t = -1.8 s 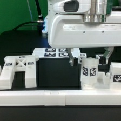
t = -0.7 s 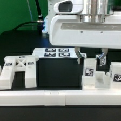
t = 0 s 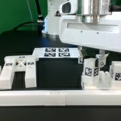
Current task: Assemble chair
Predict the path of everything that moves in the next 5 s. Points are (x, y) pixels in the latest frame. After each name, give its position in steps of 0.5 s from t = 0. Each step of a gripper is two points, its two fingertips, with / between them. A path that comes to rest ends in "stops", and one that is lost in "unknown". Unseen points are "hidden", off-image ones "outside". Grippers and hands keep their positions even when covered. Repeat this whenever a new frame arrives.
gripper: (87, 63)/(97, 65) (83, 63)/(102, 66) (78, 65)/(104, 66) (77, 66)/(101, 66) (81, 67)/(96, 66) (83, 67)/(94, 66) (84, 66)/(96, 67) (89, 66)/(99, 68) (89, 65)/(100, 69) (81, 65)/(104, 70) (78, 66)/(104, 68)

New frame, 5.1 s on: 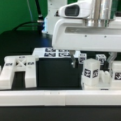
white chair leg: (91, 74) (91, 74) (91, 74) (91, 74) (90, 74) (90, 74) (91, 74) (91, 73) (90, 72) (90, 70) (89, 70)
white chair leg: (117, 75) (117, 75) (117, 75) (116, 77) (116, 77) (117, 76) (117, 75) (117, 74) (115, 72) (114, 70) (114, 70)
white chair seat: (102, 84) (102, 84) (102, 84) (100, 85) (101, 84) (101, 84) (102, 83) (101, 83) (100, 81) (99, 79) (99, 78)
gripper: (78, 67)/(104, 68) (78, 68)/(101, 67) (82, 68)/(96, 67) (84, 68)/(94, 67) (84, 67)/(96, 68) (88, 66)/(98, 69) (89, 66)/(98, 70) (84, 65)/(103, 71) (80, 66)/(105, 70) (77, 68)/(103, 68) (79, 68)/(102, 67)

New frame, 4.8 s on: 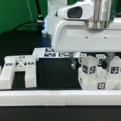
white chair leg: (114, 70) (114, 69) (114, 69) (114, 69) (111, 70) (112, 71) (114, 70) stops
gripper: (78, 68)/(102, 68) (80, 68)/(104, 67) (76, 66)/(100, 65) (78, 65)/(101, 64) (84, 65)/(94, 65) (83, 65)/(94, 65) (83, 65)/(94, 67) (81, 65)/(90, 68) (82, 65)/(88, 68) (78, 63)/(96, 69) (75, 64)/(100, 68)

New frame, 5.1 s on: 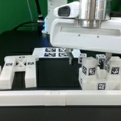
white chair leg: (89, 71) (89, 70) (88, 70) (87, 70) (86, 71) (89, 71) stops
gripper: (75, 65)/(100, 68) (76, 65)/(101, 67) (82, 66)/(94, 66) (82, 66)/(93, 66) (81, 66)/(91, 68) (84, 65)/(92, 68) (84, 65)/(91, 68) (79, 63)/(99, 70) (77, 65)/(102, 68) (76, 66)/(101, 67) (77, 66)/(97, 66)

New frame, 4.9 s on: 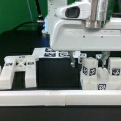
white chair leg: (90, 71) (88, 71) (84, 71) (78, 70) (77, 71) (77, 71) (78, 72) (77, 72) (76, 73) stops
white chair leg: (115, 71) (114, 73) (109, 74) (103, 76) stops
white chair seat: (100, 80) (99, 80) (96, 81) (92, 81) (91, 82) (91, 82) (91, 82) (90, 82) (89, 82) stops
gripper: (77, 66)/(97, 66) (82, 66)/(93, 66) (81, 65)/(92, 67) (73, 64)/(83, 67) (70, 63)/(86, 68) (72, 57)/(92, 63) (72, 57)/(91, 63) (71, 62)/(91, 69) (74, 69)/(94, 75) (73, 66)/(94, 72) (69, 60)/(92, 64)

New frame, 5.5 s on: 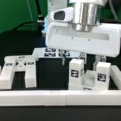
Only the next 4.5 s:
white chair leg: (76, 73) (76, 73) (76, 73) (76, 72) (76, 64) (71, 61) (62, 63) (54, 66) (52, 70) (50, 77)
white chair leg: (102, 77) (102, 77) (103, 76) (103, 74) (104, 65) (99, 62) (89, 65) (79, 67) (75, 72) (71, 79)
white chair seat: (89, 83) (89, 83) (89, 82) (89, 80) (89, 73) (84, 69) (76, 67) (68, 64) (66, 64) (64, 67)
gripper: (68, 65)/(90, 69) (67, 74)/(89, 78) (72, 76)/(83, 78) (72, 75)/(83, 78) (71, 64)/(83, 66) (68, 60)/(79, 63) (60, 52)/(71, 55) (54, 51)/(64, 54) (48, 50)/(58, 52) (43, 51)/(60, 55)

